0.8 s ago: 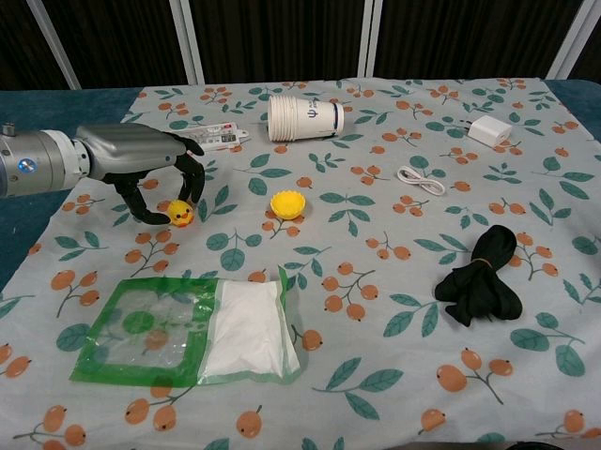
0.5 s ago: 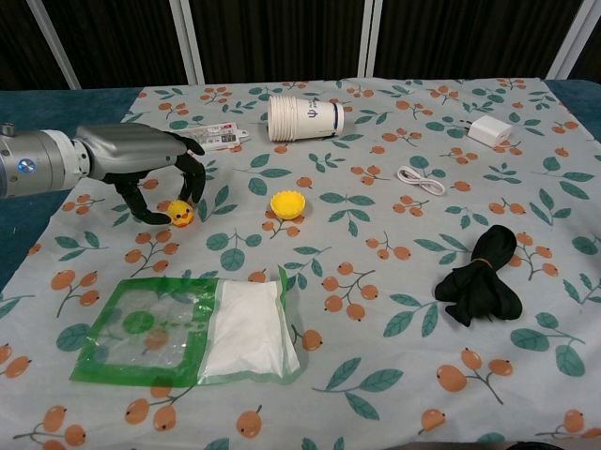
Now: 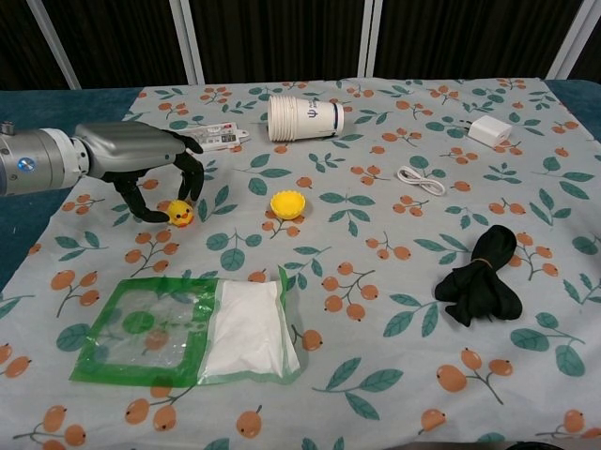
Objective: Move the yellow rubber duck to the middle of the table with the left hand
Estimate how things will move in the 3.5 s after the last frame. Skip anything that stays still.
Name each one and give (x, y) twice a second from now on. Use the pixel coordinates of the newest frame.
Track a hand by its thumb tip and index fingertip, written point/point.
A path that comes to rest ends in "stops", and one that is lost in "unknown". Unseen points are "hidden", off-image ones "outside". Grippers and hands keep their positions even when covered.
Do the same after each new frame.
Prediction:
yellow rubber duck: (179, 213) (178, 215) (179, 206) (211, 191) (258, 183) (279, 192) (286, 201) (286, 201)
five-fingered robot hand: (167, 218)/(193, 199) (166, 224)/(191, 207) (172, 216)/(192, 198) (207, 202)/(224, 182) (255, 194)/(271, 175) (277, 202)/(292, 184) (273, 213)/(329, 142) (199, 123)/(242, 24)

